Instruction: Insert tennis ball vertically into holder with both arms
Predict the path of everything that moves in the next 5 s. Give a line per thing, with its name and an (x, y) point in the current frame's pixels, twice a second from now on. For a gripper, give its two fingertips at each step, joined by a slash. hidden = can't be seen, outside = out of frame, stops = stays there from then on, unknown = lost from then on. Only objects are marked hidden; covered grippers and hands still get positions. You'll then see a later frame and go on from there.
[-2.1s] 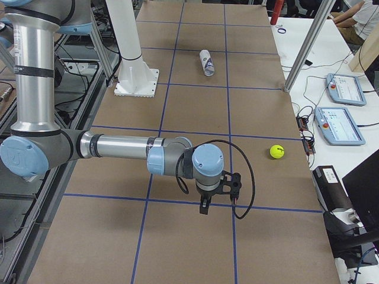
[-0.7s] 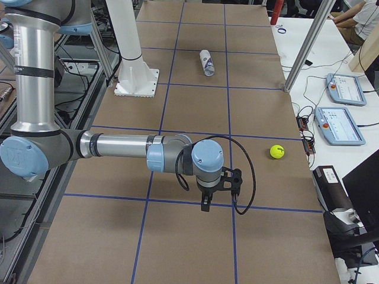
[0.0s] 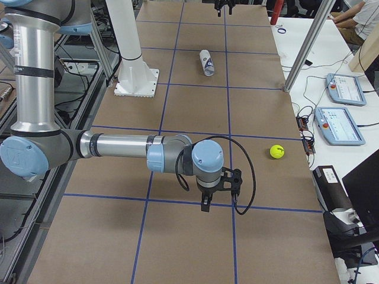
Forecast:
robot's left gripper: (230, 15)/(219, 17) (223, 36)/(212, 39) (223, 51)/(211, 54) (220, 59)/(208, 62) (219, 62)/(206, 64) (217, 65)/(205, 67) (216, 67)/(204, 69) (216, 68)/(204, 70) stops

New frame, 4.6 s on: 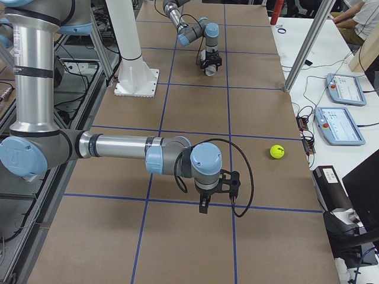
clear tennis ball can: (208, 62) (210, 60) (212, 58) (214, 56) (217, 53) (221, 53) (225, 53) (221, 57) (218, 61) stops
robot's left gripper: (216, 71)/(205, 73) (216, 70)/(206, 72) (220, 63)/(210, 65) (225, 56)/(215, 59) (229, 47)/(218, 50) (235, 40)/(226, 43) (235, 40)/(226, 43) (230, 45)/(222, 47) (226, 49)/(218, 51) stops
robot's right gripper: (209, 185)/(205, 207) (209, 185)/(205, 208) (210, 183)/(207, 206) (212, 182)/(209, 204) stops

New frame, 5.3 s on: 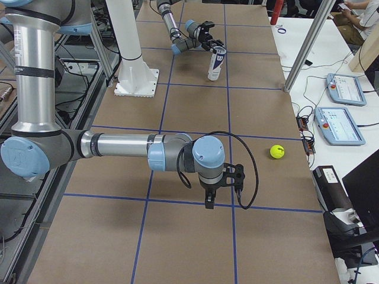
robot's left gripper: (225, 50)/(217, 52) (224, 51)/(216, 53) (224, 52)/(216, 54) (224, 52)/(216, 54) (223, 53)/(215, 55) (223, 53)/(214, 55) (223, 52)/(213, 55) (223, 52)/(213, 55) (222, 52)/(212, 55) (222, 51)/(212, 54) (225, 43)/(214, 45)

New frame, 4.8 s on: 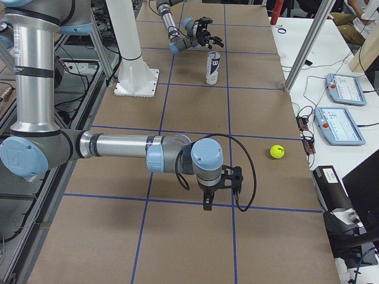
robot's left gripper: (223, 46)/(212, 47) (226, 36)/(214, 38) (220, 35)/(209, 37) (219, 39)/(208, 42) (218, 42)/(208, 44) stops
robot's right gripper: (212, 182)/(209, 205) (212, 182)/(210, 204) (213, 180)/(211, 203) (214, 177)/(213, 198) (209, 173)/(207, 193) (206, 155)/(205, 173) (201, 142)/(201, 158) (198, 141)/(198, 156) (196, 146)/(196, 161) (196, 148)/(197, 163) (195, 149)/(196, 163)

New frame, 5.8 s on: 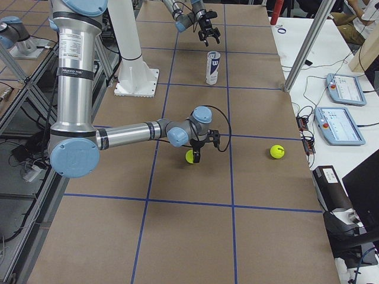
yellow tennis ball: (192, 157) (196, 149) (200, 141) (205, 132) (215, 119) (224, 106) (225, 104) (226, 102) (227, 100) stops
robot's left gripper: (218, 44)/(208, 46) (219, 44)/(208, 46) (219, 44)/(208, 46) (219, 46)/(209, 49) (217, 52)/(207, 55) (213, 58)/(203, 60) (214, 63)/(203, 65) (215, 66)/(204, 69) (214, 68)/(203, 71) stops
robot's right gripper: (194, 148)/(195, 162) (195, 149)/(196, 158) (198, 140)/(199, 150) (210, 127)/(211, 137) (221, 112)/(223, 122) (228, 100)/(231, 111) (230, 96)/(233, 106) (231, 95)/(234, 105) stops

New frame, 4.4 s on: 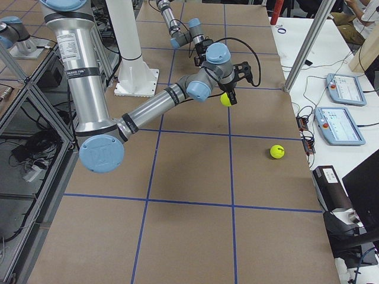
yellow tennis ball: (227, 99) (227, 99) (227, 98) (227, 98) (227, 97) (227, 96) (227, 95) (228, 93) (229, 91) (225, 78) (222, 64)
robot's left gripper: (214, 68)/(203, 72) (214, 69)/(204, 72) (215, 69)/(204, 73) (216, 70)/(205, 74) (216, 71)/(206, 75) (216, 71)/(206, 75) (217, 72)/(207, 76) stops
robot's right gripper: (231, 93)/(234, 103) (231, 93)/(234, 103) (231, 92)/(234, 102) (231, 91)/(234, 102) (231, 91)/(234, 102) (231, 90)/(234, 101) (231, 89)/(235, 99) (232, 88)/(235, 98) (232, 84)/(236, 94) (231, 75)/(235, 85) (227, 55)/(230, 65)

